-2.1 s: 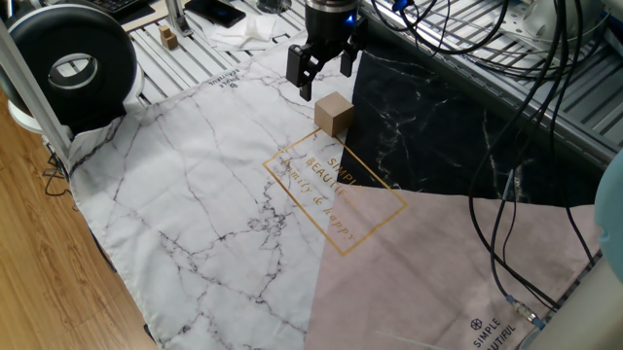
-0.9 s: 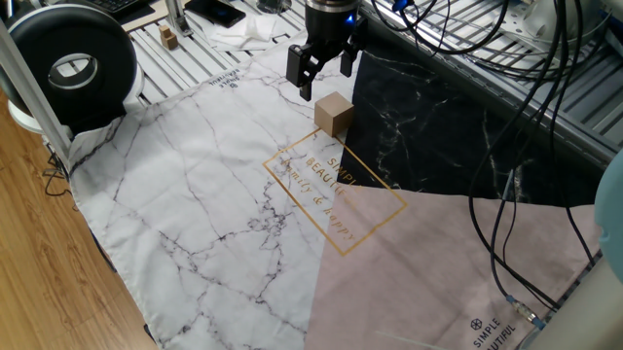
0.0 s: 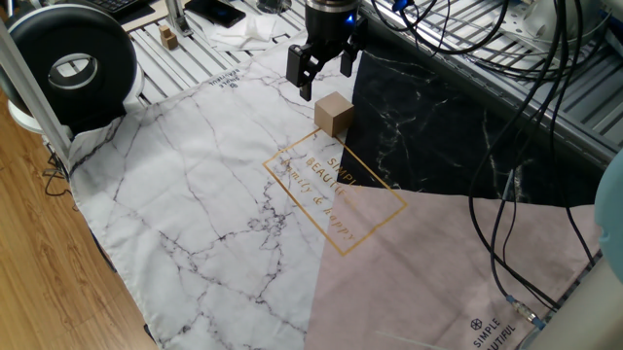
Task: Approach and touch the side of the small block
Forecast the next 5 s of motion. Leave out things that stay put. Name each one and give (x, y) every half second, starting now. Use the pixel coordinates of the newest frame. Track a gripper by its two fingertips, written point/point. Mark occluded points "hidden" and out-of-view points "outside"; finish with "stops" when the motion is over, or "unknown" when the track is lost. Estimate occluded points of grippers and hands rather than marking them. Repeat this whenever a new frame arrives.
gripper: (306, 97)/(343, 77) (316, 87)/(316, 86) (298, 67)/(299, 67) (294, 64)/(295, 63) (292, 62)/(292, 62) (301, 65)/(301, 65) (304, 68)/(304, 68) (312, 81)/(312, 81) (309, 73)/(309, 73) (309, 78)/(309, 78) (313, 82)/(313, 82)

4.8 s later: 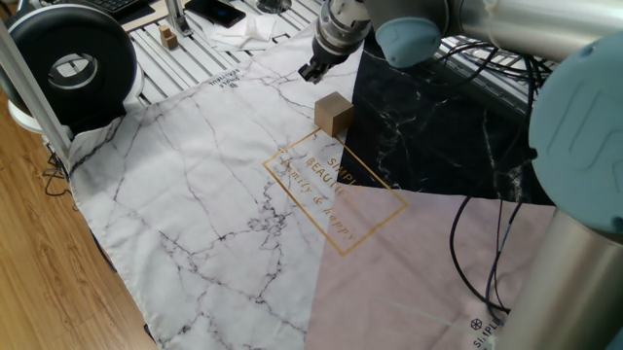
gripper: (312, 81)/(313, 80) (312, 85)/(312, 85) (313, 88)/(313, 88) (314, 91)/(315, 91) (318, 94)/(318, 94) (320, 95)/(320, 95) (321, 96)/(322, 96) (323, 96)/(324, 96) (325, 96)/(325, 96) (326, 96)/(326, 95) (319, 88)/(319, 88)

